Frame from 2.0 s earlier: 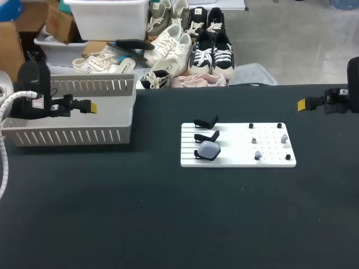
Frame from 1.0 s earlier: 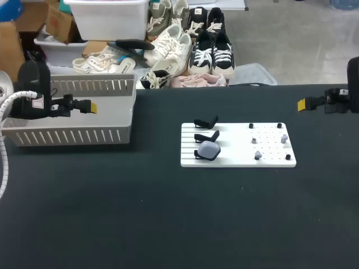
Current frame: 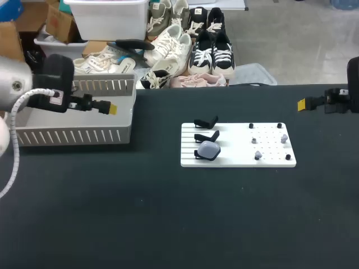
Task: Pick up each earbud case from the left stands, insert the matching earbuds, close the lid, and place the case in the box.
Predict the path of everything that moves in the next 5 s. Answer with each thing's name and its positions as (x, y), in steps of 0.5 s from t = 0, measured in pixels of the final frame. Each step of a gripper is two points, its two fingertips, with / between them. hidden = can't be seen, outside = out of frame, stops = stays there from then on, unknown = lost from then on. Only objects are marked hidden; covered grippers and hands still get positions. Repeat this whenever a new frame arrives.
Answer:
robot's left gripper: (94, 111)/(116, 115) (129, 105)/(143, 120) (162, 115)/(170, 136) (174, 131)/(178, 153) (182, 137)/(185, 161) (189, 139)/(190, 162) (194, 139)/(196, 160) (198, 147)/(199, 159) (200, 149)/(201, 160) (201, 149)/(202, 160) (204, 149)/(205, 161)

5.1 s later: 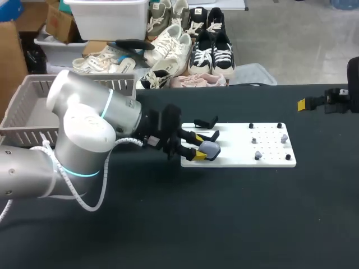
lavender earbud case: (209, 150) (209, 149) (209, 132) (219, 134) (219, 132) (219, 132) (223, 140) (228, 143) stops
robot's left gripper: (204, 149)/(205, 161) (204, 152)/(205, 158) (205, 135)/(205, 142) (215, 137)/(215, 145) (215, 134)/(215, 142) (215, 134)/(215, 143) (221, 143)/(221, 151) (226, 145)/(225, 153) stops
robot's right gripper: (299, 111)/(324, 113) (299, 111)/(324, 113) (299, 111)/(324, 113) (299, 111)/(324, 113) (299, 111)/(324, 113) (299, 111)/(324, 113) (299, 111)/(324, 113) (290, 116)/(314, 113) (272, 137)/(295, 129) (257, 150)/(279, 140) (242, 156)/(264, 146)

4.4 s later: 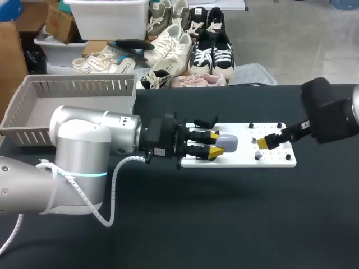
robot's right gripper: (259, 147)/(281, 137) (245, 156)/(267, 146) (234, 155)/(257, 146) (230, 153)/(253, 145) (230, 153)/(253, 145) (230, 151)/(253, 144) (230, 140)/(253, 132) (250, 122)/(274, 112) (275, 126)/(301, 114) (281, 134)/(310, 118) (276, 139)/(305, 123)

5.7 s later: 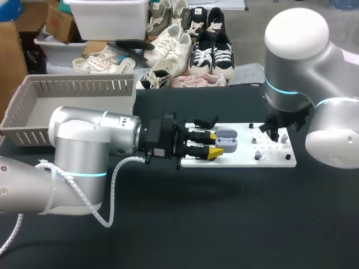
robot's right gripper: (277, 142)/(294, 132) (279, 143)/(292, 136) (279, 144)/(291, 138) (281, 145)/(291, 140) (281, 145)/(291, 140) (284, 145)/(289, 142) (284, 144)/(289, 142) (285, 140)/(290, 137) (290, 139)/(295, 137) stops

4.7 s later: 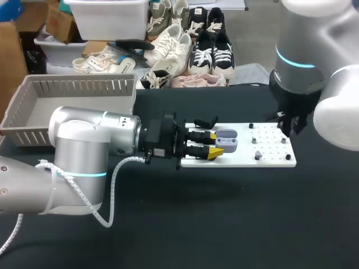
lavender earbud: hidden hidden hidden (287, 144) (278, 141) (268, 137) (257, 135) (244, 134) (234, 133) (229, 133) (227, 134)
robot's right gripper: (288, 137)/(294, 135) (287, 136)/(292, 134) (291, 148)/(298, 148) (285, 150)/(291, 150) (284, 150)/(291, 150) (274, 143)/(280, 144) (252, 140)/(259, 140) (236, 139)/(242, 139) (235, 138)/(242, 138) (228, 138)/(234, 139) (226, 139)/(233, 139)

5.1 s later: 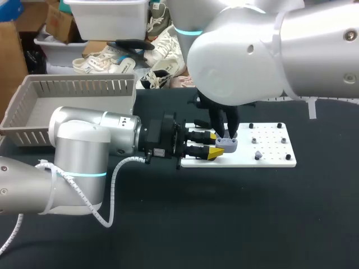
lavender earbud: (227, 134) (228, 134) (228, 136) (229, 136) (230, 137) (230, 139) stops
robot's right gripper: (226, 139)/(232, 139) (227, 139)/(233, 140) (228, 141)/(234, 141) (229, 141)/(235, 142) (230, 142)/(236, 143) (230, 144)/(235, 144) (229, 145)/(235, 145) (225, 143)/(236, 144) (231, 133)/(245, 136) (253, 141)/(266, 146) (262, 147)/(277, 153)

